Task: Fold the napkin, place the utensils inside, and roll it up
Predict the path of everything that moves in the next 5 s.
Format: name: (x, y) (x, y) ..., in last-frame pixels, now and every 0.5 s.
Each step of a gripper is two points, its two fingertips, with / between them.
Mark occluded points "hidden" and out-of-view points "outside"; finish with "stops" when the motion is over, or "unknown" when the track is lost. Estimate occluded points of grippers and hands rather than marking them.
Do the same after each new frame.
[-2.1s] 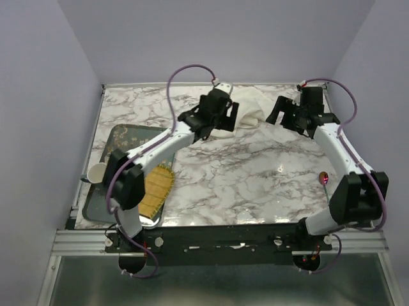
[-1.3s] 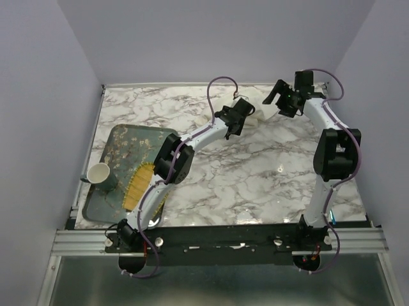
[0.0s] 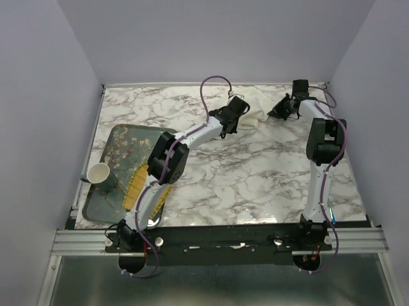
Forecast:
white cloth napkin: (240, 112) (244, 110) (254, 106) (243, 93) (252, 111) (261, 130) (261, 130) (261, 130) (260, 132) (257, 147) (253, 158)
robot's left gripper: (227, 128)/(227, 128) (207, 81)/(207, 81) (175, 51)/(175, 51) (170, 42)/(170, 42) (172, 87)/(172, 87) (199, 134)/(203, 134) (202, 129)/(219, 124) (197, 132)/(212, 124) (205, 124)/(205, 124) (200, 127)/(200, 127) (192, 171)/(209, 171)
robot's right gripper: (268, 114)/(268, 114) (285, 84)/(285, 84) (329, 69)/(329, 69) (310, 58)/(310, 58) (314, 78)/(314, 78) (298, 124)/(316, 130) (285, 148)/(301, 157) (281, 154)/(296, 163) (287, 160)/(290, 162) (292, 156)/(292, 156) (284, 167)/(301, 179)

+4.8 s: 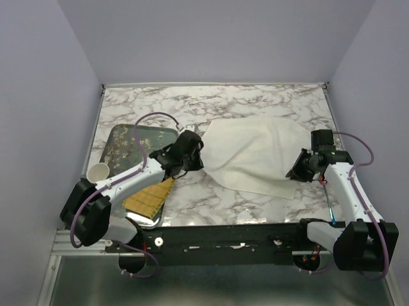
white cloth napkin: (256, 156) (252, 159) (252, 159) (252, 159) (251, 159) (254, 169) (254, 172) (254, 172) (254, 172) (254, 172) (249, 161)
robot's left gripper: (201, 163)/(202, 163) (205, 136)/(223, 137) (200, 123)/(215, 122) (201, 129)/(215, 128) (197, 118)/(211, 115) (203, 123)/(217, 121) (223, 140)/(236, 143) (223, 141)/(233, 144) (226, 143)/(231, 144) (227, 142)/(227, 142) (212, 112)/(212, 112)
robot's right gripper: (288, 175)/(291, 177) (277, 130)/(295, 140) (245, 109)/(258, 113) (239, 122)/(248, 124) (242, 124)/(242, 124) (248, 172)/(253, 173) (268, 137)/(283, 143) (281, 127)/(293, 132) (283, 124)/(297, 128) (283, 125)/(291, 127) (288, 122)/(288, 122)

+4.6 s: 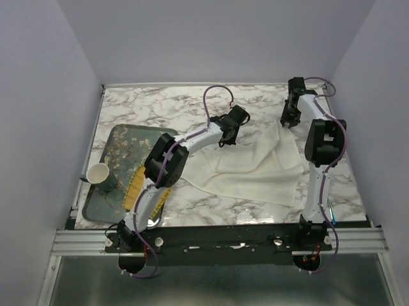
white cloth napkin: (254, 171) (248, 158) (246, 147) (245, 140) (245, 142) (245, 142) (247, 143) stops
robot's left gripper: (226, 141)/(226, 141) (207, 105)/(207, 105) (199, 87)/(199, 87) (186, 81)/(194, 80) (191, 96)/(201, 94) (201, 154)/(209, 154) (198, 149)/(207, 149) (199, 155)/(205, 155) (195, 171)/(197, 171) (208, 158)/(210, 158) (201, 164)/(204, 164)
robot's right gripper: (285, 126)/(289, 127) (289, 117)/(289, 117) (289, 98)/(289, 98) (286, 87)/(293, 89) (282, 123)/(294, 129) (271, 167)/(278, 170) (280, 171)/(285, 175) (295, 173)/(301, 177) (300, 176)/(306, 181) (295, 150)/(301, 155) (299, 160)/(304, 164)

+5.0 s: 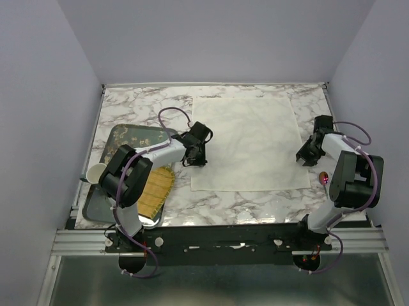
robot's left gripper: (201, 164)/(204, 164) (208, 123)/(210, 123) (204, 119)/(206, 118) (198, 123)/(199, 122) (197, 121)/(200, 120) (196, 116)/(201, 115) (160, 132)/(171, 128) (148, 135)/(160, 130) (145, 138)/(158, 133) stops
robot's right gripper: (299, 160)/(304, 164) (292, 118)/(295, 121) (282, 114)/(284, 115) (284, 117)/(286, 119) (289, 117)/(291, 119) (262, 114)/(273, 118) (212, 178)/(224, 170) (190, 184)/(195, 179) (189, 189)/(194, 184) (190, 191)/(194, 185) (195, 182)/(195, 182)

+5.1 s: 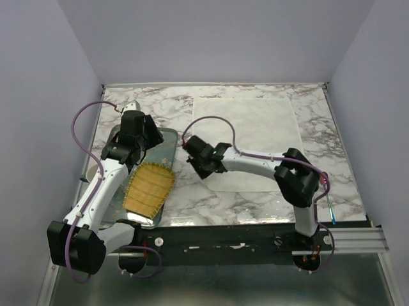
white cloth napkin: (248, 145) (256, 137) (263, 131) (265, 128) (267, 127) (267, 126) (268, 124) stops
robot's left gripper: (149, 139)/(161, 134) (162, 132)/(174, 127) (168, 129)/(179, 124) (168, 128)/(179, 124) (168, 127)/(180, 123) (169, 127)/(180, 122) (169, 127)/(180, 123) (170, 129)/(181, 124) (170, 129)/(181, 124) (170, 129)/(182, 124) (198, 102)/(203, 99)
robot's right gripper: (202, 173)/(202, 173) (255, 125)/(255, 125) (271, 105)/(271, 105) (276, 98)/(276, 98) (282, 95)/(282, 95) (282, 93)/(282, 93) (284, 88)/(284, 88) (282, 85)/(282, 85) (283, 83)/(283, 83) (280, 82)/(289, 85) (287, 96)/(300, 102)

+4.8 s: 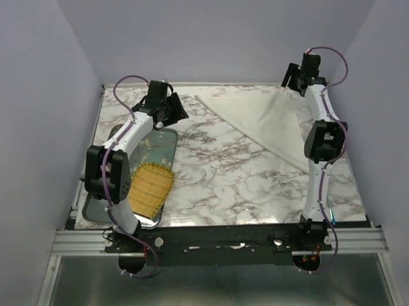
white cloth napkin: (270, 123) (270, 123) (270, 123) (270, 124) (266, 131) (263, 137) stops
robot's left gripper: (178, 120)/(188, 116) (213, 91)/(213, 90) (216, 92)/(216, 92) (207, 100)/(207, 100) (198, 106)/(198, 106) (192, 102)/(195, 100) (213, 112)/(220, 109) (220, 122)/(227, 120) (221, 119)/(228, 117) (223, 117)/(230, 115) (220, 110)/(227, 107)
robot's right gripper: (284, 84)/(297, 89) (286, 119)/(298, 125) (282, 140)/(290, 144) (280, 151)/(288, 155) (274, 164)/(282, 169) (279, 120)/(292, 127) (278, 91)/(291, 97) (277, 95)/(286, 103) (274, 99)/(281, 107) (273, 99)/(281, 109) (274, 103)/(278, 108)

